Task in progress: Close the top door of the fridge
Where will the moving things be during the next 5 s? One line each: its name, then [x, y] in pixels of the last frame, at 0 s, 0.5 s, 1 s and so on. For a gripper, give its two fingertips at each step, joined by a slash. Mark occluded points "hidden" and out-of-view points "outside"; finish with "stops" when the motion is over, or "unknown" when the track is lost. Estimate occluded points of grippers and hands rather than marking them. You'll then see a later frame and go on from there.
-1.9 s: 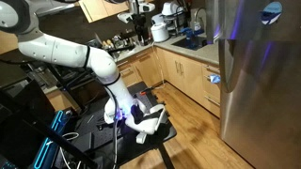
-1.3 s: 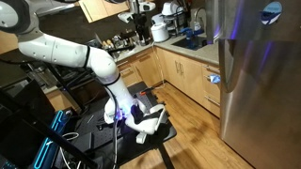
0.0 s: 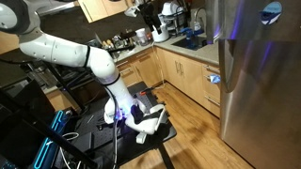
gripper: [160, 33]/[153, 31] [161, 30]/[154, 28] [165, 28]/[157, 26] [175, 18]/[167, 16] [177, 7]/[168, 5] outside outside outside outside outside outside

